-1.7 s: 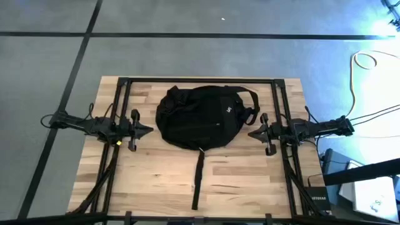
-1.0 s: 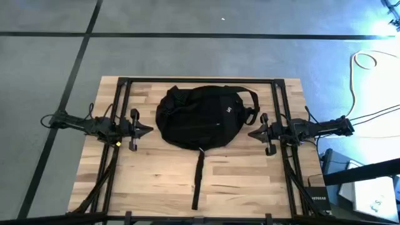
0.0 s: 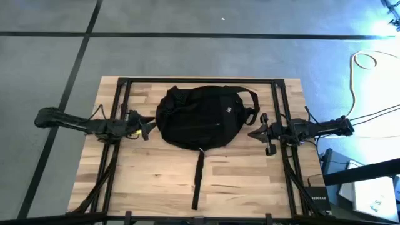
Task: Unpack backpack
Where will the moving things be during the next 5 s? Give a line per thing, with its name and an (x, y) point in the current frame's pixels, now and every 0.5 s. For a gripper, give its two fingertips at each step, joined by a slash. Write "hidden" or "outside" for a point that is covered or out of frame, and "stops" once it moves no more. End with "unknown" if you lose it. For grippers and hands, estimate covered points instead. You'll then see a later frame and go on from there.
left gripper: (155, 117)/(157, 123) (154, 111)/(162, 119) (161, 113)/(170, 121) (164, 116)/(173, 125) (165, 119)/(173, 127) (167, 121)/(172, 125) (167, 120)/(172, 126) (167, 118)/(173, 127) (166, 116)/(168, 127) (159, 119)/(160, 130) (156, 118)/(156, 129)

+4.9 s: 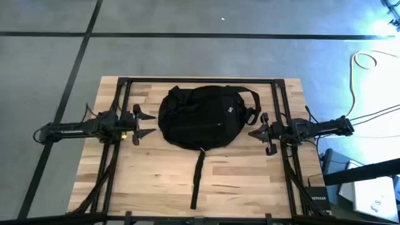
right gripper: (248, 133)/(248, 134) (250, 131)/(250, 133) (250, 129)/(250, 130) (248, 127)/(248, 130) (245, 122)/(245, 130) (237, 116)/(236, 126) (214, 105)/(213, 115) (187, 102)/(185, 113) (171, 105)/(169, 117) (169, 107)/(168, 119) (170, 110)/(168, 122)

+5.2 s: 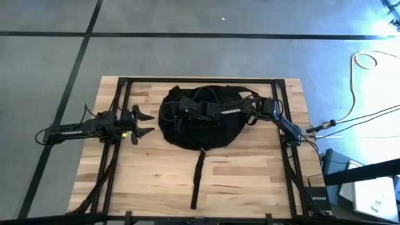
black backpack: (204, 117) (204, 117) (204, 117) (204, 117) (206, 114) (203, 108) (194, 98) (185, 90) (177, 84) (175, 83) (183, 92)
right gripper: (170, 111)/(169, 122) (171, 114)/(170, 122) (171, 117)/(171, 122) (171, 114)/(171, 117) (172, 101)/(172, 103) (170, 83)/(170, 85) (167, 66)/(167, 68) (164, 50)/(164, 53) (164, 38)/(164, 41) (167, 35)/(167, 37) (180, 45)/(180, 47)

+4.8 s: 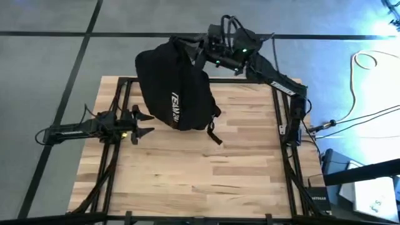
black backpack: (176, 87) (193, 99) (206, 109) (210, 116) (215, 121) (210, 122) (203, 121) stops
right gripper: (172, 37)/(172, 39) (191, 56)/(192, 58) (209, 76)/(211, 78) (227, 102)/(228, 104) (243, 126)/(243, 128) (238, 135)/(238, 137) (235, 130)/(236, 137) (230, 119)/(230, 130) (200, 114)/(199, 125) (196, 114)/(195, 126) (199, 116)/(198, 127)

